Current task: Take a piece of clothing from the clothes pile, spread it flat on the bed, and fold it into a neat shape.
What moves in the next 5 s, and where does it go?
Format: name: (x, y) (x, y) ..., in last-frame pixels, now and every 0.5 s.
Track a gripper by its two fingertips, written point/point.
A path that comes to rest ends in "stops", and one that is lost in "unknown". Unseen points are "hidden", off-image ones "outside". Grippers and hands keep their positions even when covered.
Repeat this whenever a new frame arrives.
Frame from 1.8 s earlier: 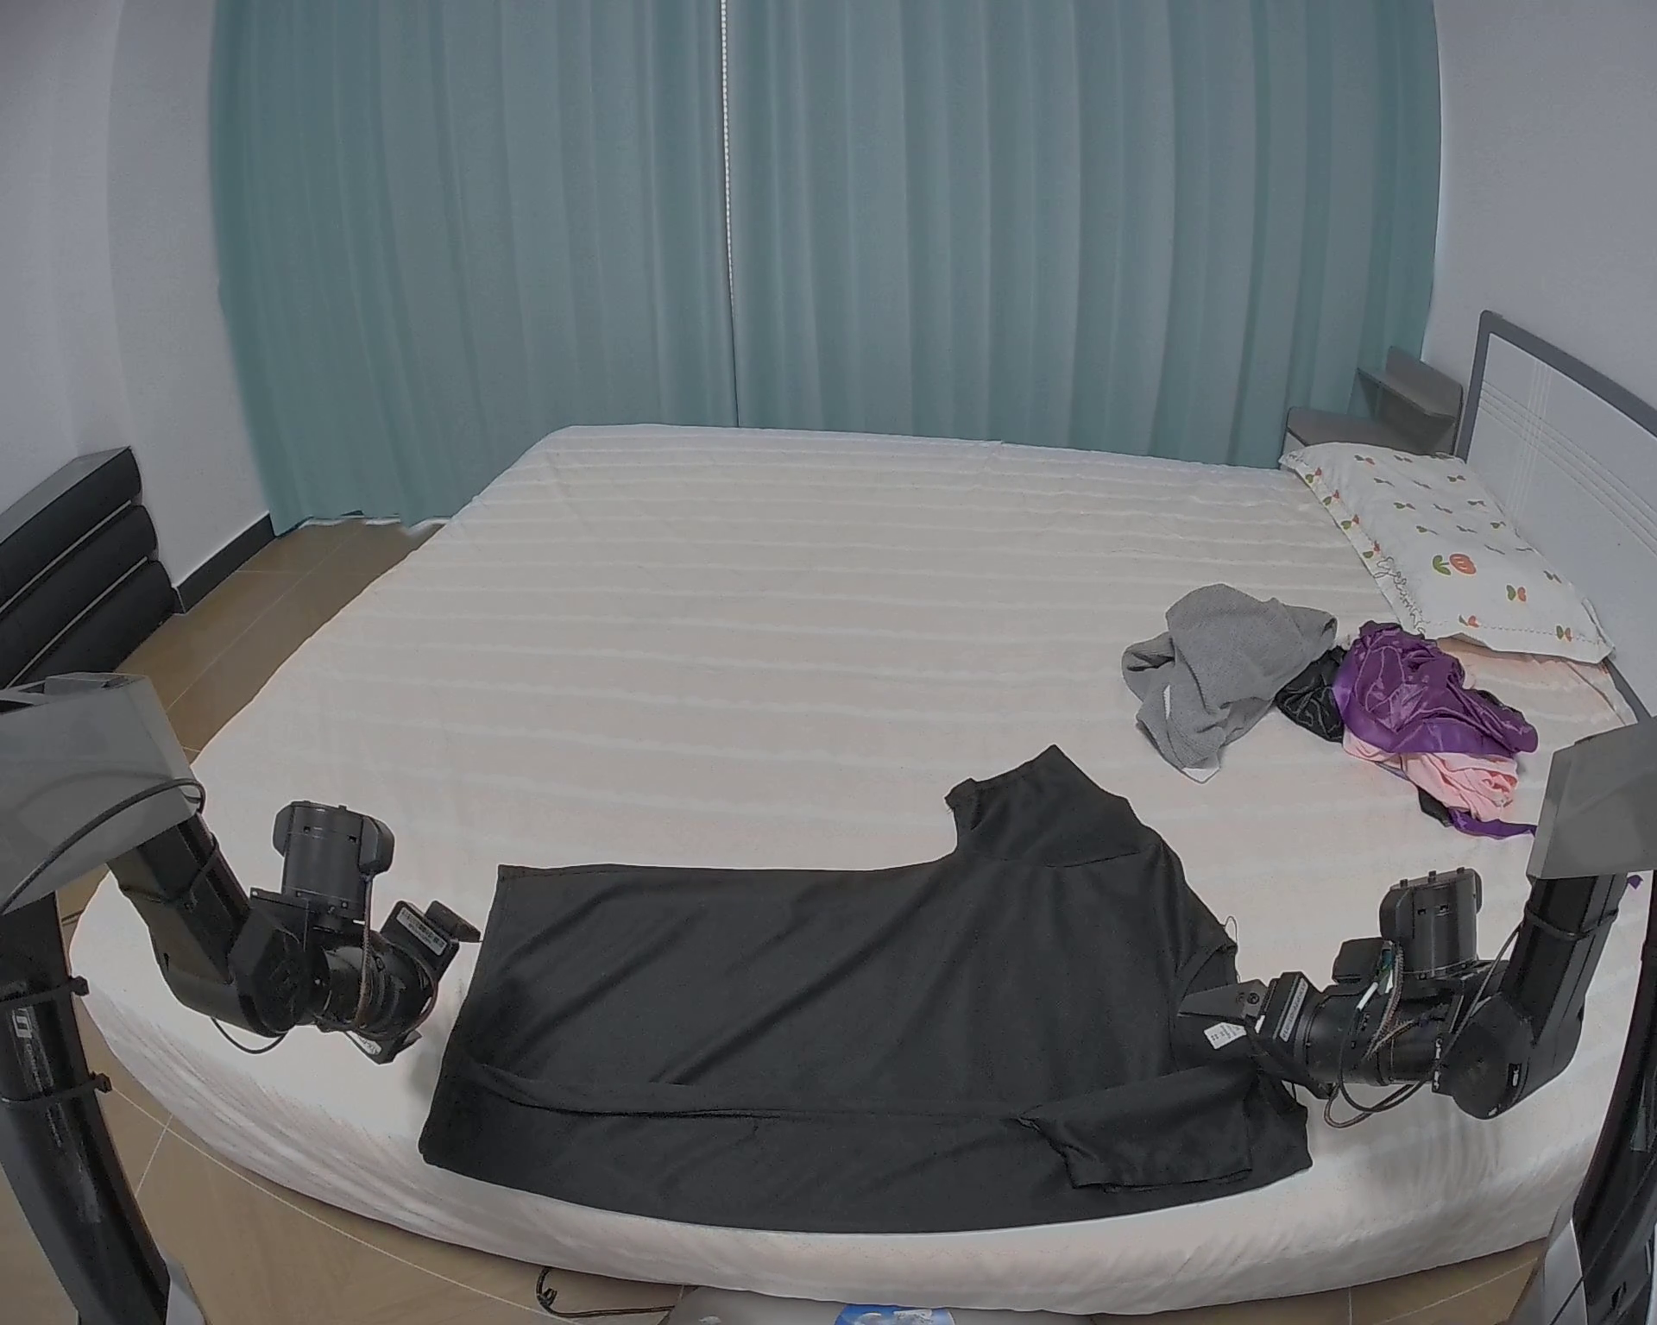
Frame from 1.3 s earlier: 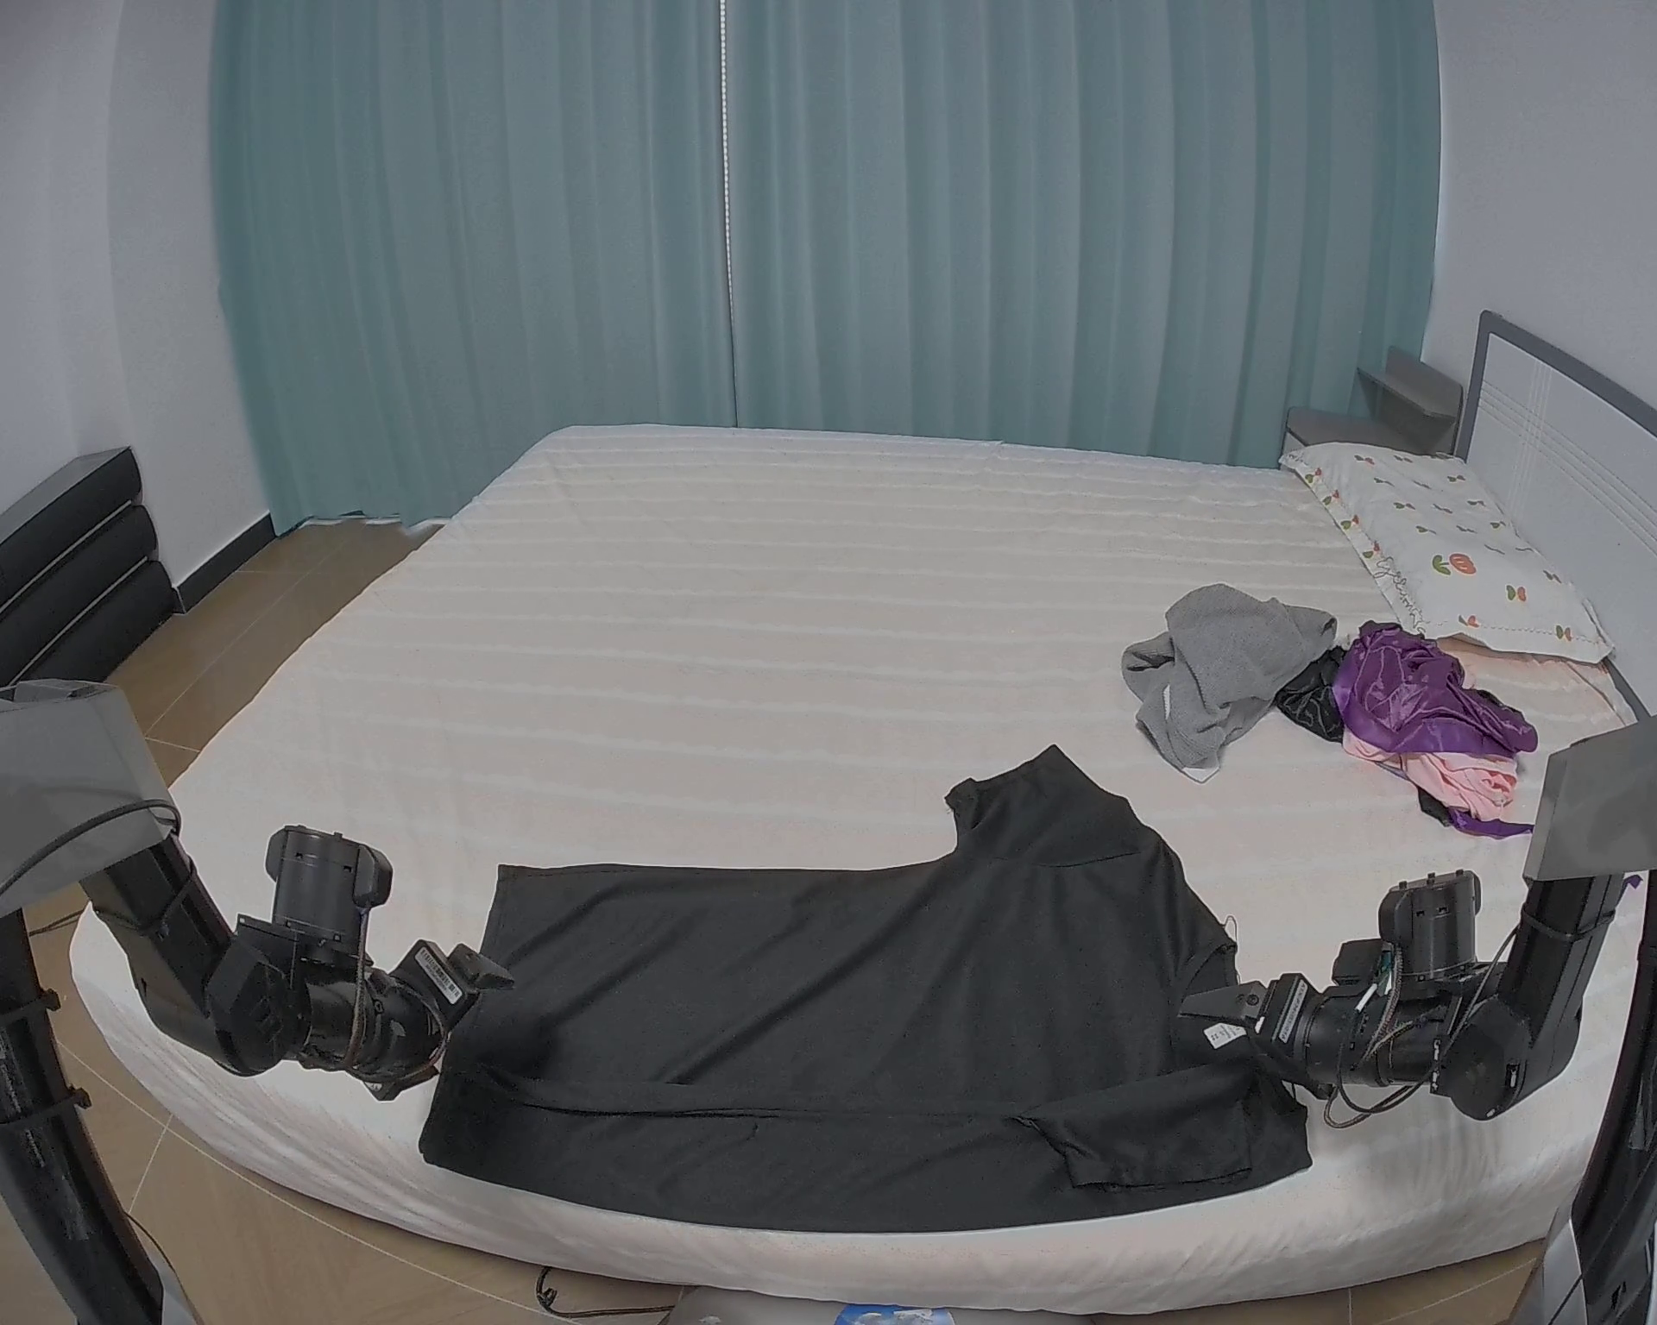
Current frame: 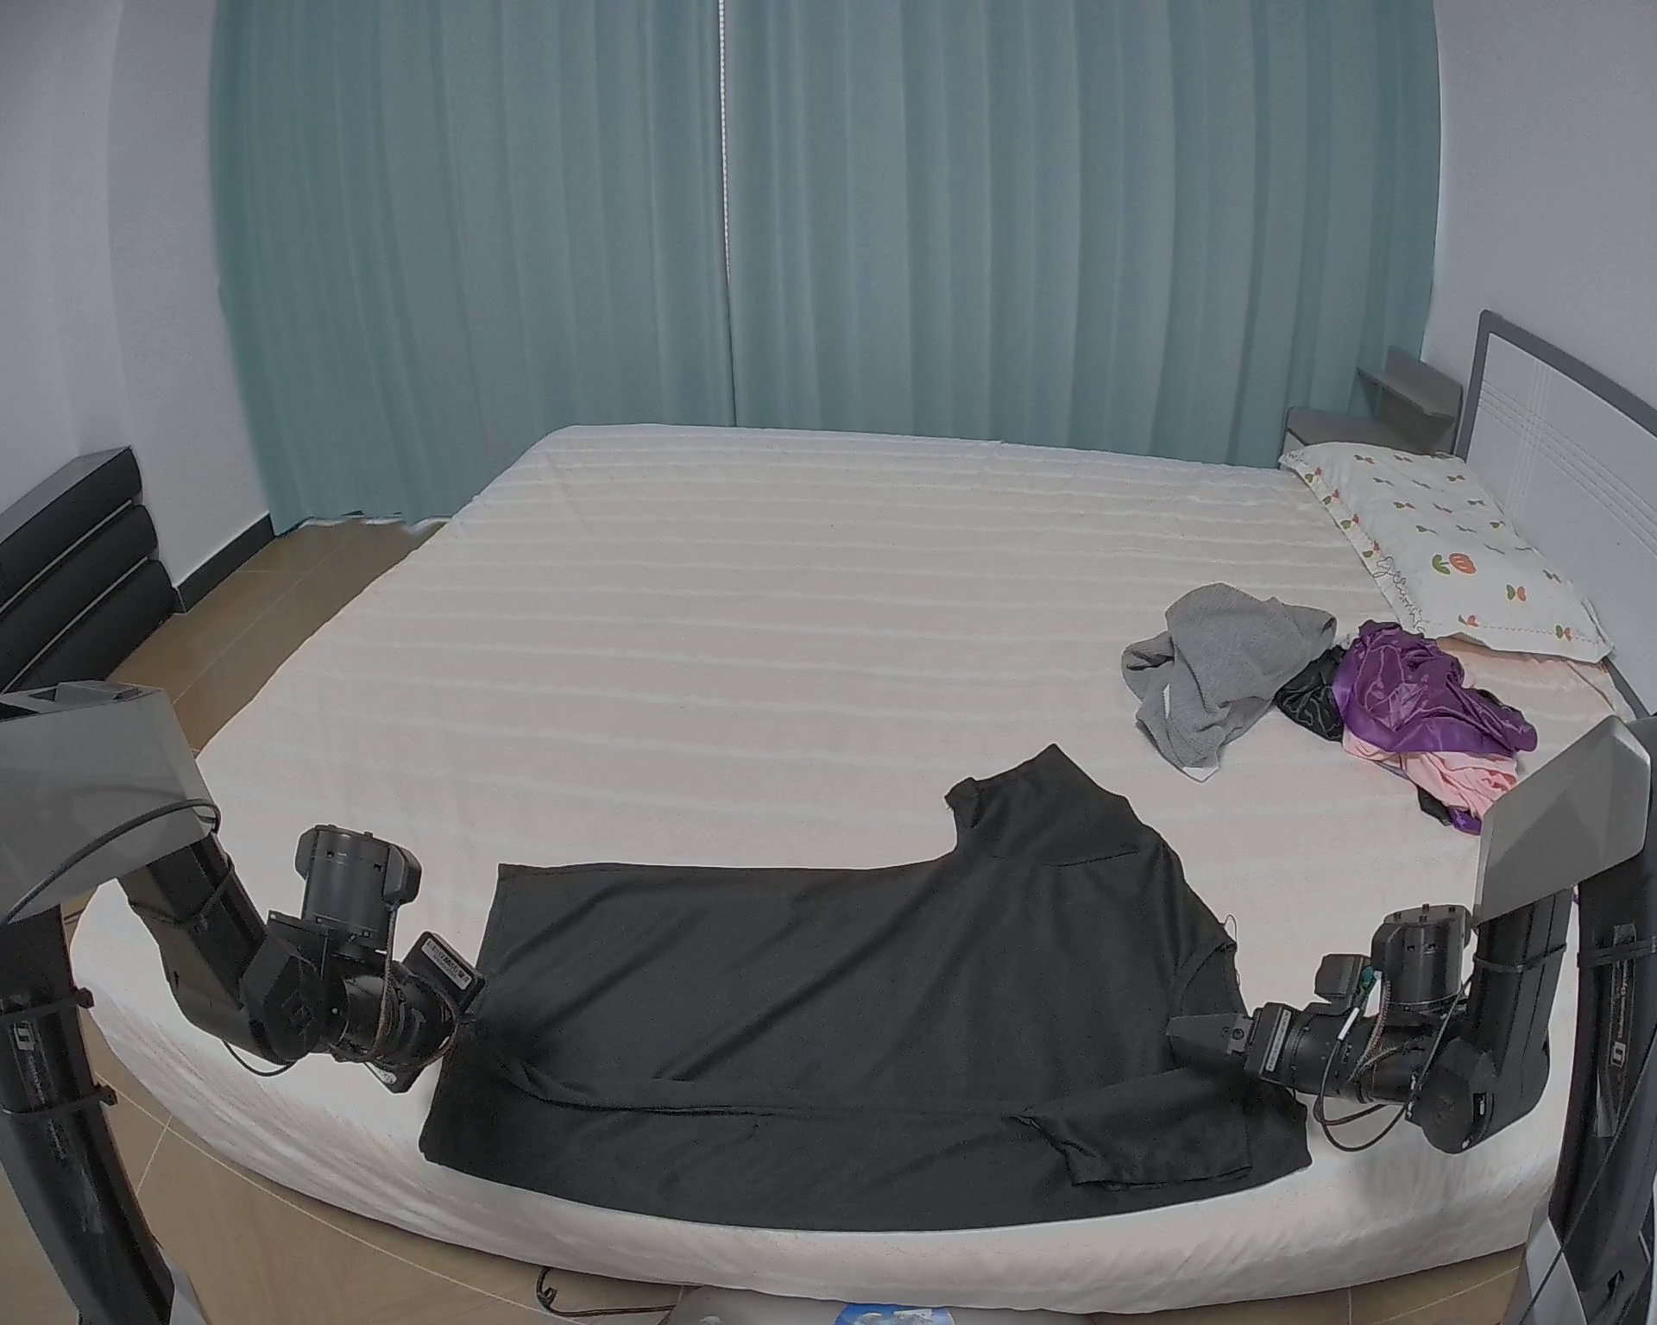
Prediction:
robot's left gripper: (463, 1021)/(466, 1016) (462, 1021)/(466, 1016) (453, 1018)/(456, 1013) (435, 1020)/(438, 1015) (448, 1071)/(524, 990) (497, 1041)/(515, 1025) (463, 1029)/(468, 1024) (476, 1020)/(479, 1015) (556, 1084)/(561, 1080) (553, 1095)/(559, 1092) (462, 1014)/(467, 1010)
robot's right gripper: (1174, 1025)/(1240, 1048) (1214, 1065)/(1218, 1065) (1231, 1039)/(1234, 1040) stops

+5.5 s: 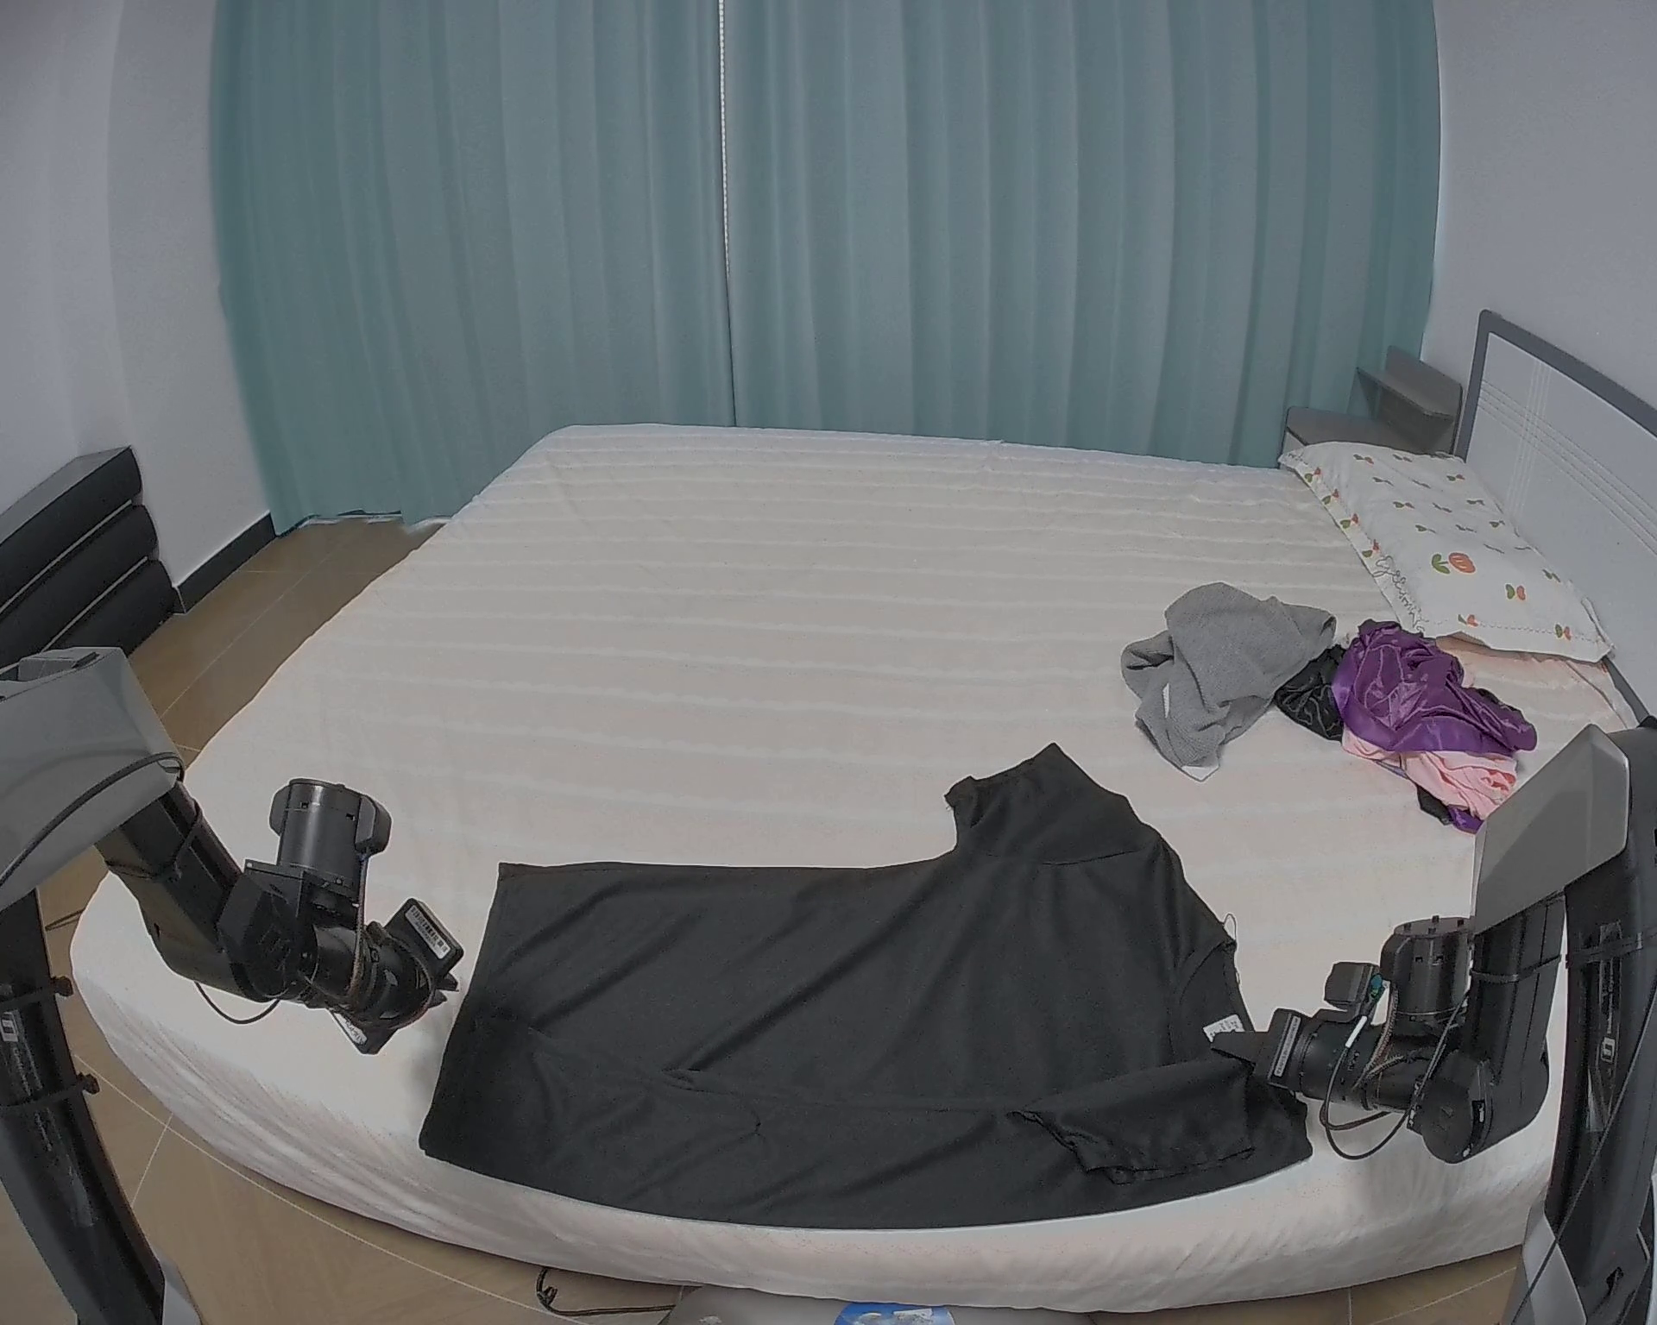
robot's left gripper: (440, 997)/(451, 985) (453, 1025)/(530, 949) (466, 1045)/(557, 994) (477, 1042)/(534, 1011) (457, 1032)/(462, 1028) (437, 1049)/(442, 1045) (442, 1048)/(447, 1045) (424, 1080)/(486, 1031) (401, 1043)/(474, 968) (421, 914)/(491, 844) (469, 854)/(540, 794)
robot's right gripper: (1218, 1040)/(1222, 1042) (1215, 1038)/(1219, 1039) (1213, 1040)/(1217, 1042) (1212, 1042)/(1215, 1044) (1213, 1037)/(1217, 1038) (1227, 1028)/(1231, 1030) (1217, 1019)/(1221, 1021) (1193, 1021)/(1230, 1034) (1200, 975)/(1252, 1023) stops

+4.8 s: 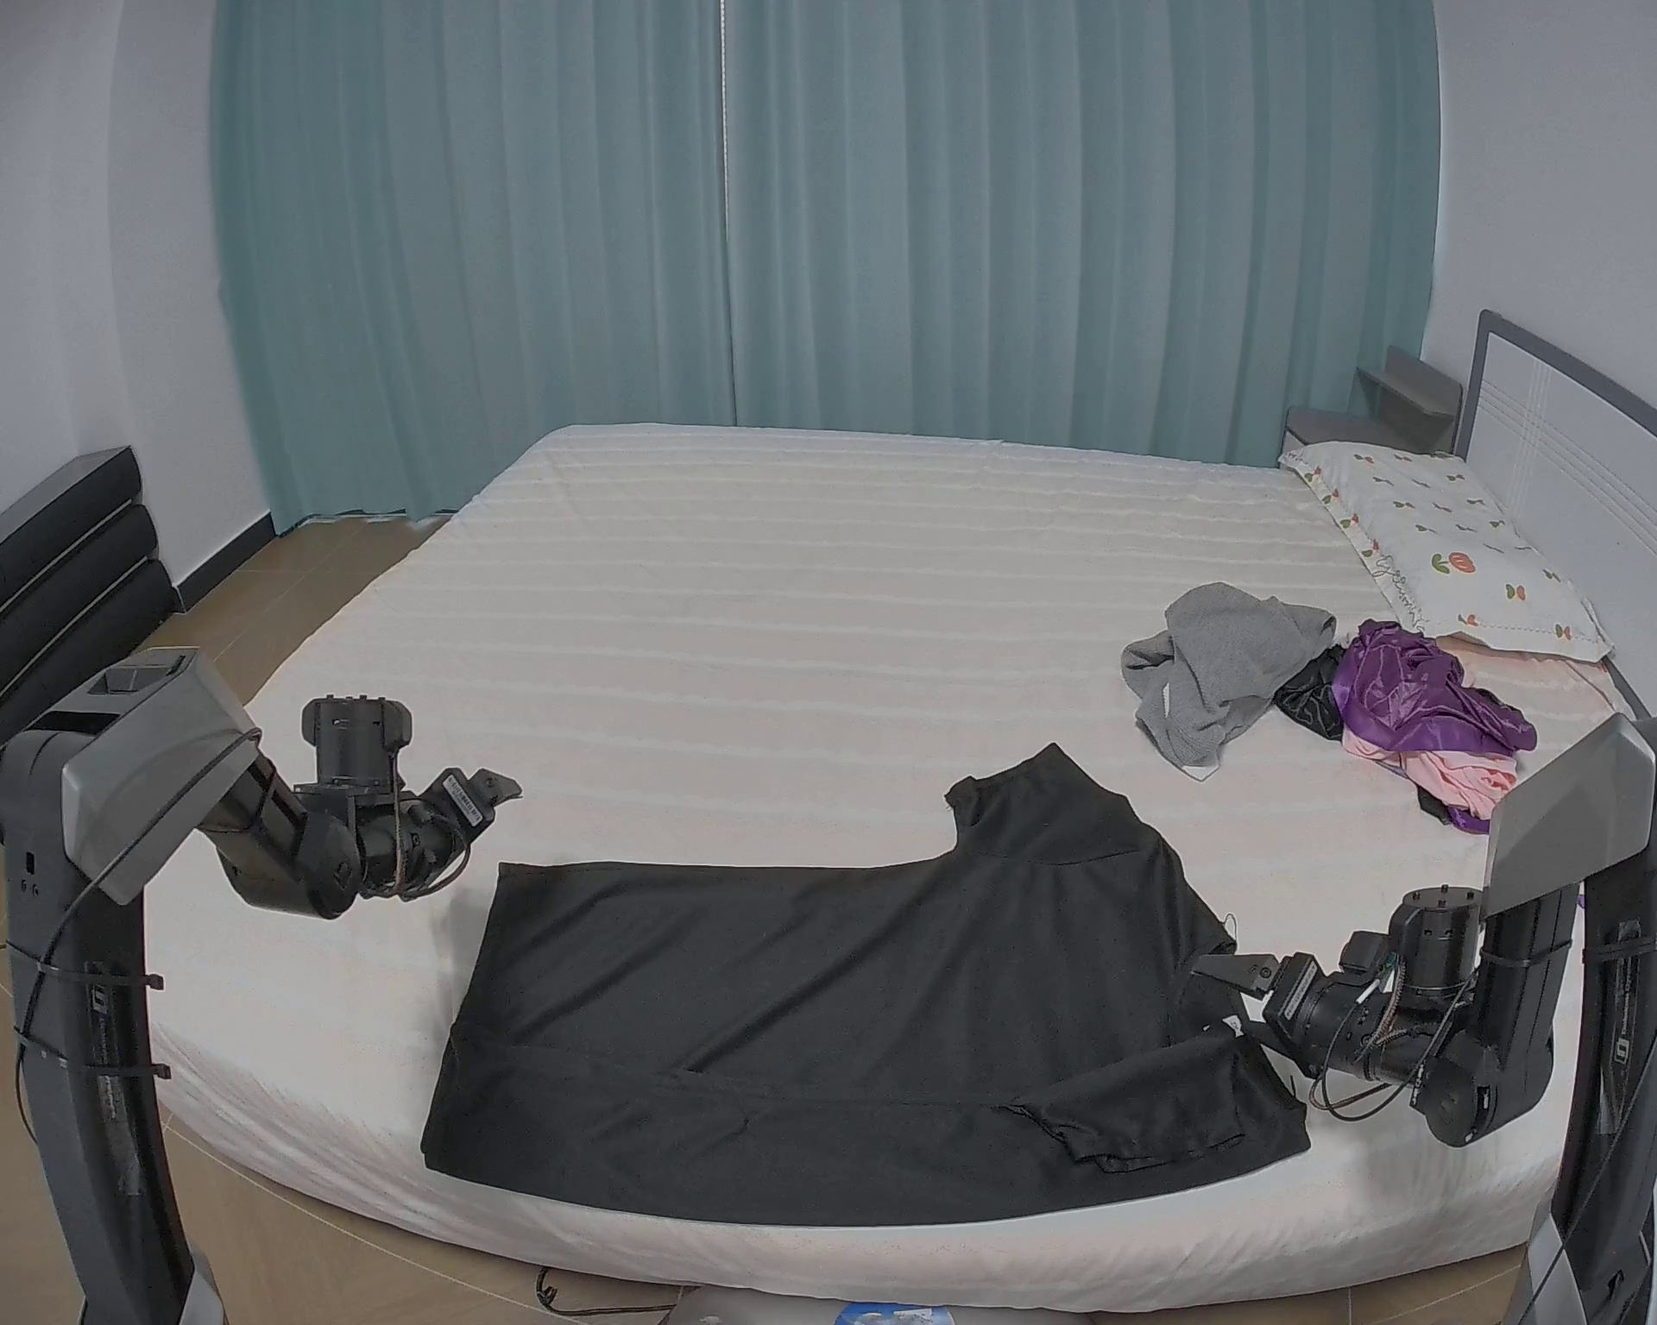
robot's left gripper: (448, 861)/(517, 794) (483, 883)/(558, 833) (505, 865)/(521, 854) (494, 841)/(498, 838) (490, 841)/(494, 837) (487, 848)/(491, 845) (487, 849)/(490, 846) (487, 846)/(490, 842) (466, 821)/(470, 817) (454, 812)/(457, 808) (454, 810)/(458, 806)
robot's right gripper: (1201, 966)/(1247, 1026) (1191, 978)/(1239, 1036) (1188, 983)/(1237, 1039) (1190, 900)/(1243, 950) (1134, 795)/(1198, 847) (1086, 754)/(1156, 800) (1074, 763)/(1138, 802) (1115, 787)/(1119, 790) (1139, 764)/(1143, 767) (1154, 755)/(1158, 758) (1160, 778)/(1164, 781)

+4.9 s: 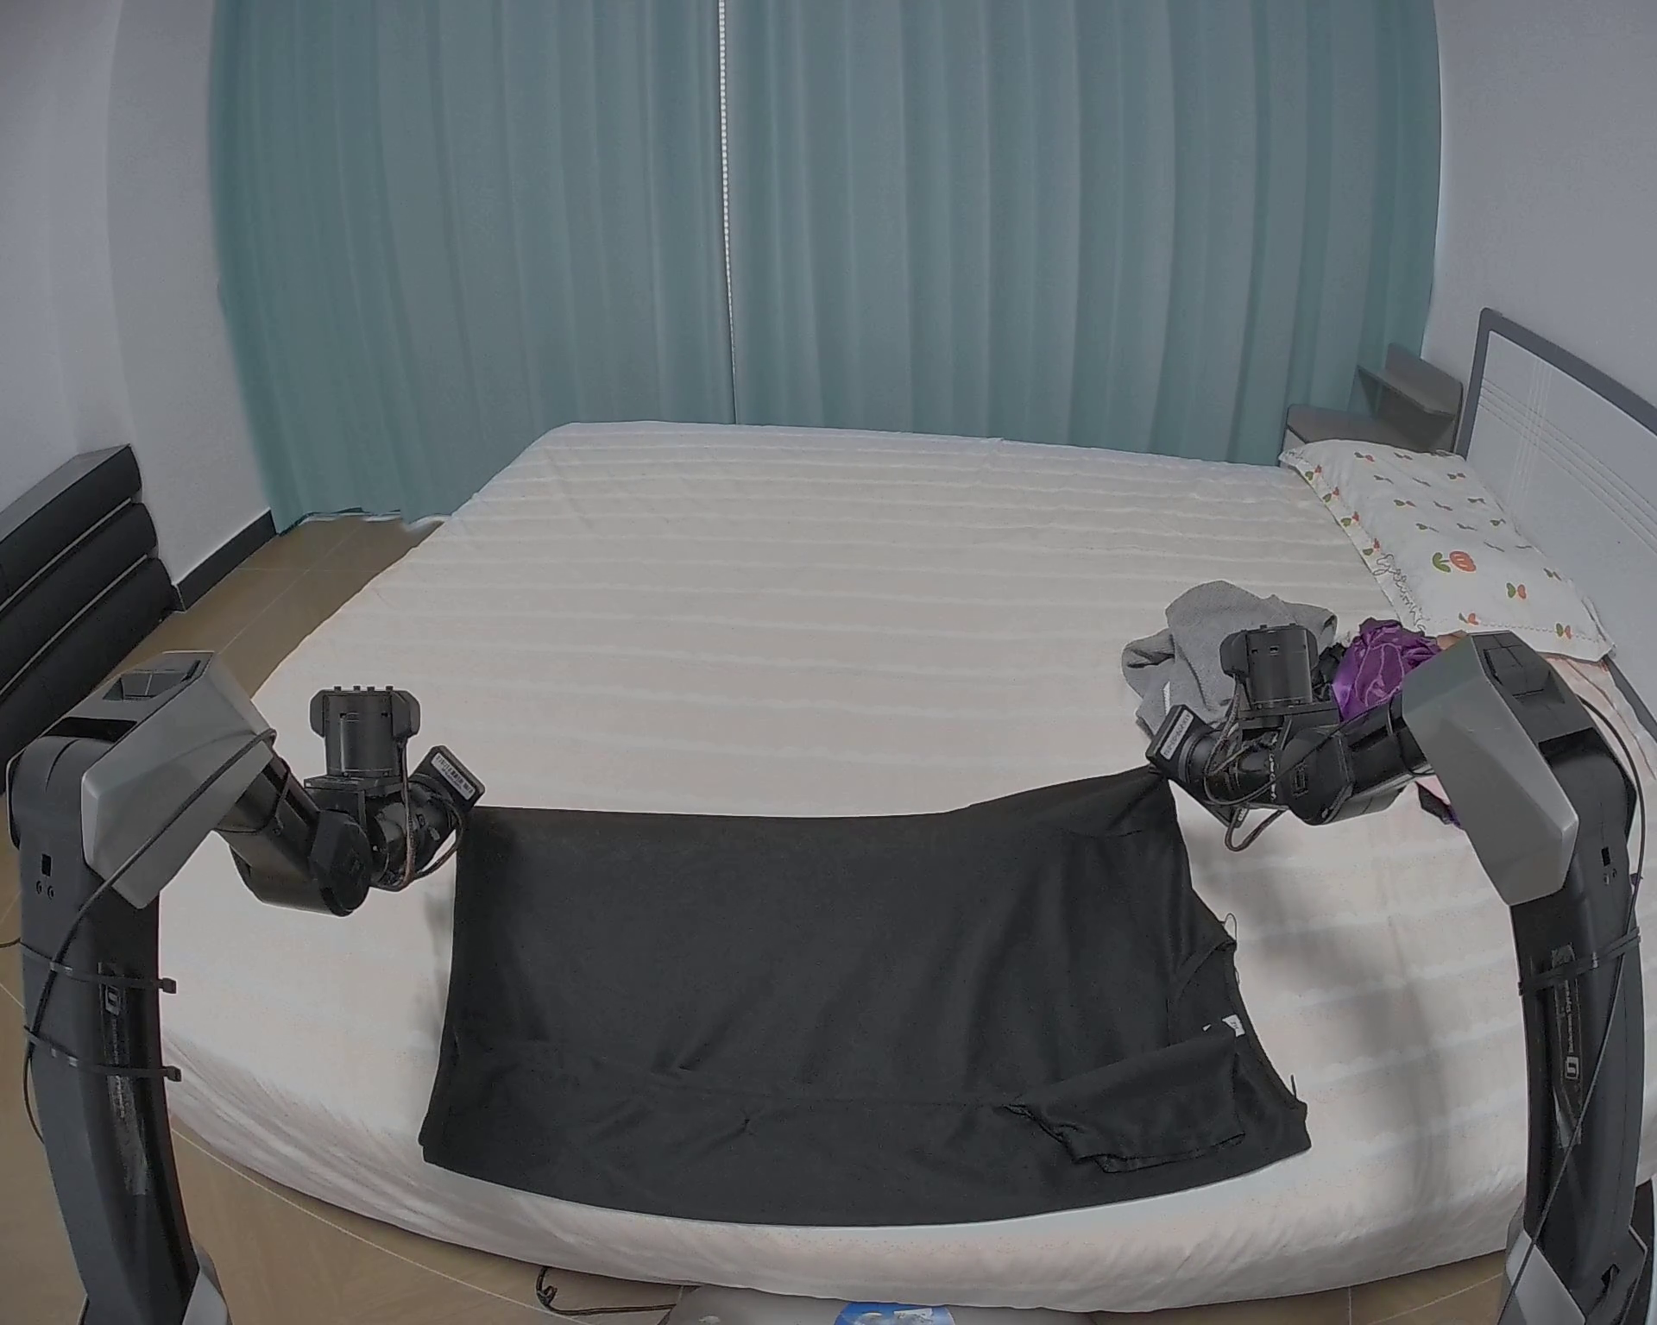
black T-shirt: (857, 999) (859, 1017) (859, 1041) (867, 1065) stops
robot's left gripper: (454, 806)/(457, 802) (451, 835)/(455, 831) (436, 867)/(439, 862) (432, 943)/(436, 939) (440, 995)/(444, 991) (432, 1040)/(464, 1011) (408, 1018)/(481, 942) (431, 980)/(506, 908) (468, 958)/(473, 953) (448, 944)/(452, 940) (451, 945)/(454, 941)
robot's right gripper: (1161, 768)/(1164, 771) (1173, 805)/(1177, 808) (1198, 866)/(1203, 869) (1216, 929)/(1220, 932) (1224, 981)/(1229, 984) (1212, 1021)/(1224, 1026) (1181, 920)/(1260, 969) (1161, 876)/(1229, 936) (1161, 892)/(1227, 951) (1163, 883)/(1228, 941) (1192, 911)/(1206, 923)

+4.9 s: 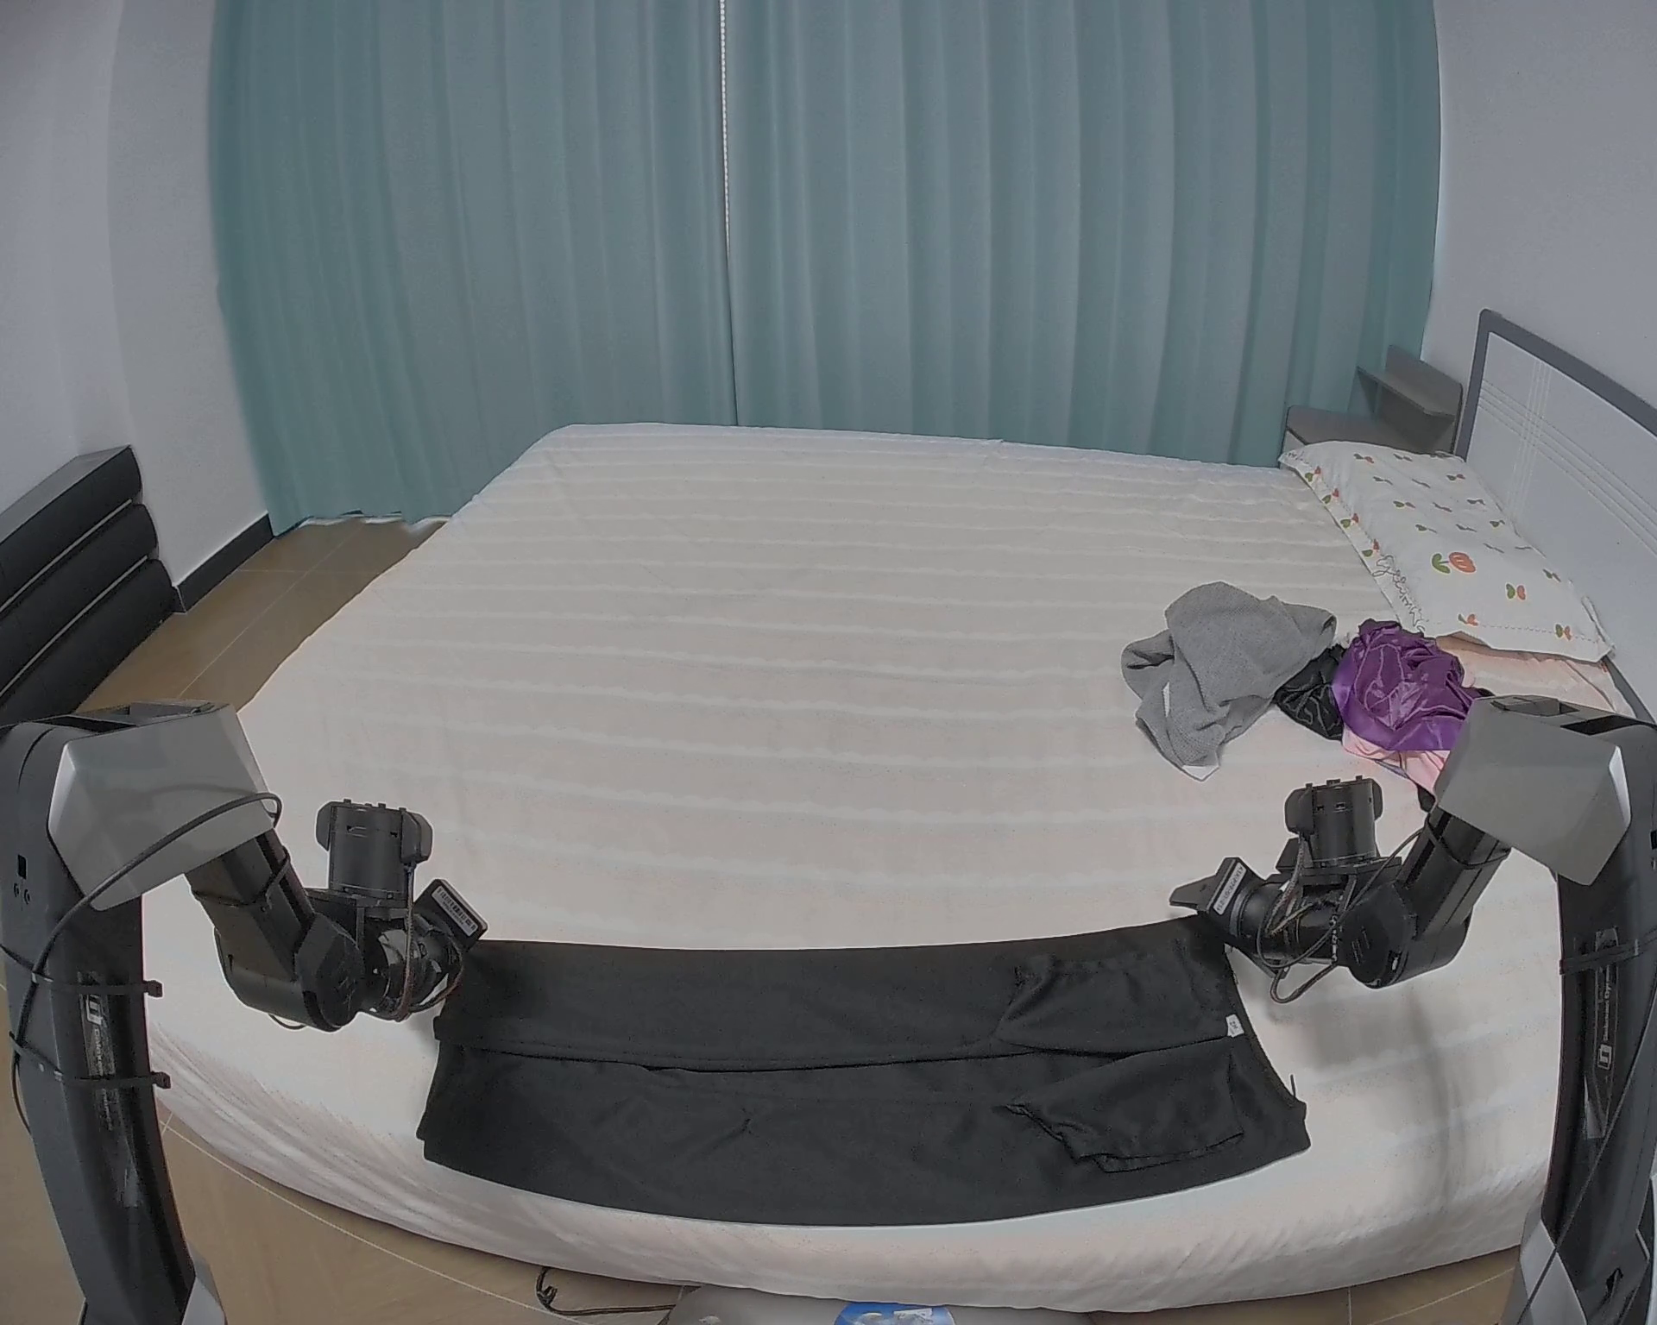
robot's left gripper: (450, 946)/(454, 942) (452, 935)/(456, 931) (444, 952)/(472, 921) (407, 974)/(472, 891) (499, 1016)/(576, 930) (471, 1051)/(549, 974) (427, 1034)/(498, 953) (447, 987)/(513, 895) (497, 1010)/(576, 935) (439, 1041)/(515, 967) (399, 1033)/(460, 947)
robot's right gripper: (1176, 899)/(1217, 934) (1208, 911)/(1212, 915) (1191, 908)/(1221, 934) (1189, 882)/(1249, 949) stops

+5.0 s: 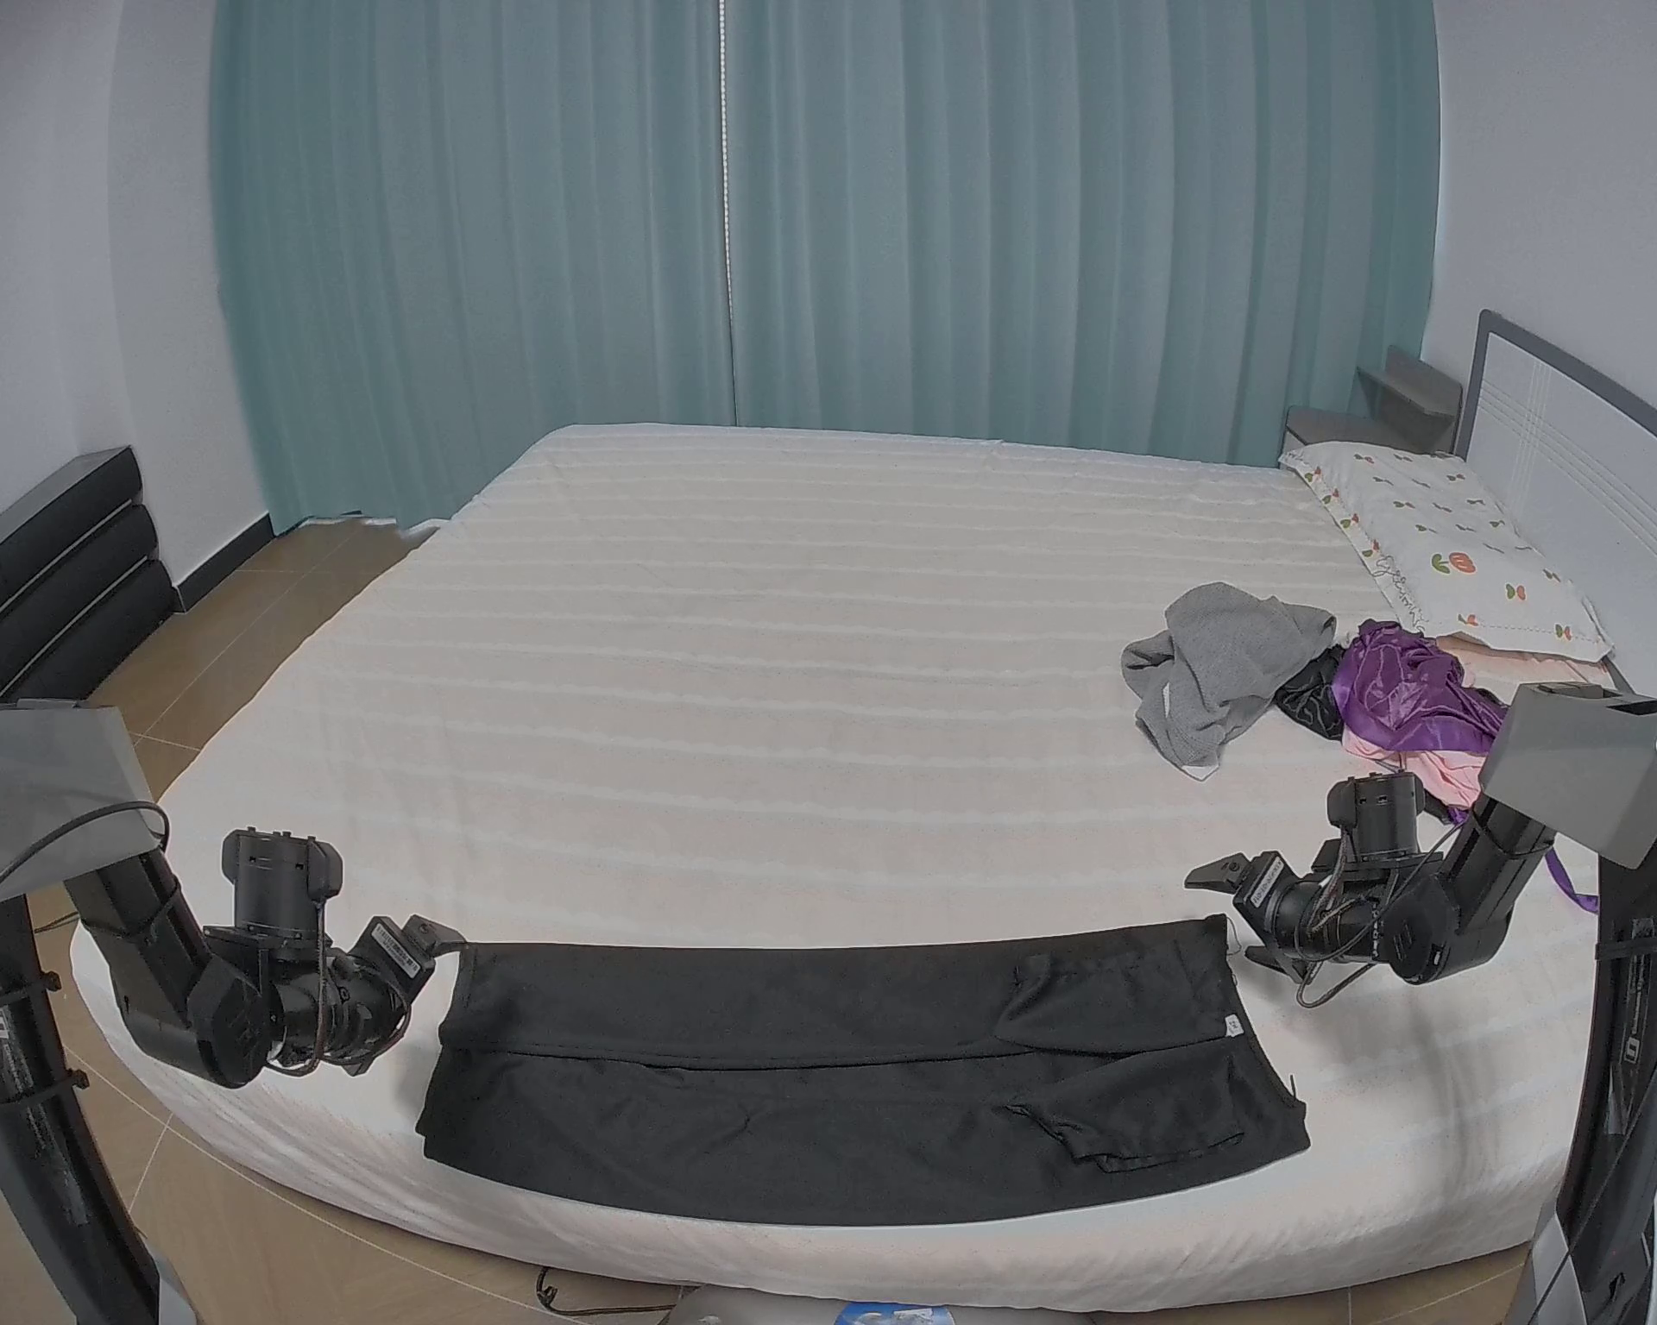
black T-shirt: (862, 1071) (862, 1071) (862, 1062) (862, 1037) stops
robot's left gripper: (399, 1033)/(460, 947) (401, 1039)/(461, 952) (403, 1042)/(462, 956) (403, 1043)/(463, 957) (405, 1003)/(481, 937) (438, 998)/(523, 950) (444, 1009)/(529, 961) (447, 1016)/(536, 977) (491, 1004)/(513, 994) (490, 994)/(497, 990) (489, 982)/(496, 977)

